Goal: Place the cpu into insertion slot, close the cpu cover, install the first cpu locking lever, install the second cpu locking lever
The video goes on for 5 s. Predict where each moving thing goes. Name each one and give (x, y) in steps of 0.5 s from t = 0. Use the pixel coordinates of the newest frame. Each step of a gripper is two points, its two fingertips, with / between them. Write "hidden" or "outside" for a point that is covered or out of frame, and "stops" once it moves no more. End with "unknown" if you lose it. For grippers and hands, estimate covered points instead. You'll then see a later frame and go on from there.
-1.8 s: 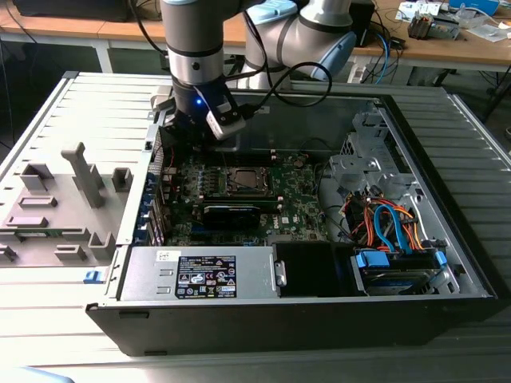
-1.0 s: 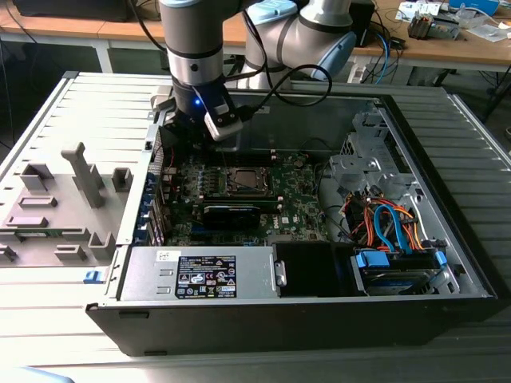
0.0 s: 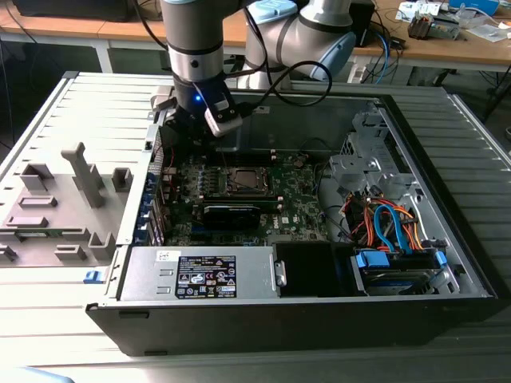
gripper: (207, 154)/(207, 154) (207, 153)/(207, 153) (209, 153)/(208, 153) (210, 153)/(210, 153) (212, 152)/(212, 152) (214, 150)/(213, 150) (216, 150)/(215, 150) stops

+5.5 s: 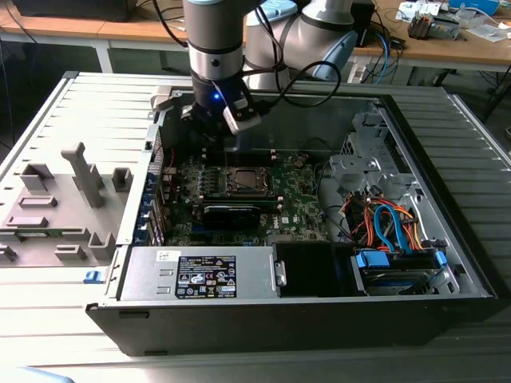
metal cpu locking lever: (226, 156) (227, 156) (227, 156) (228, 156) (228, 156) (232, 156) (236, 157) (240, 158) stops

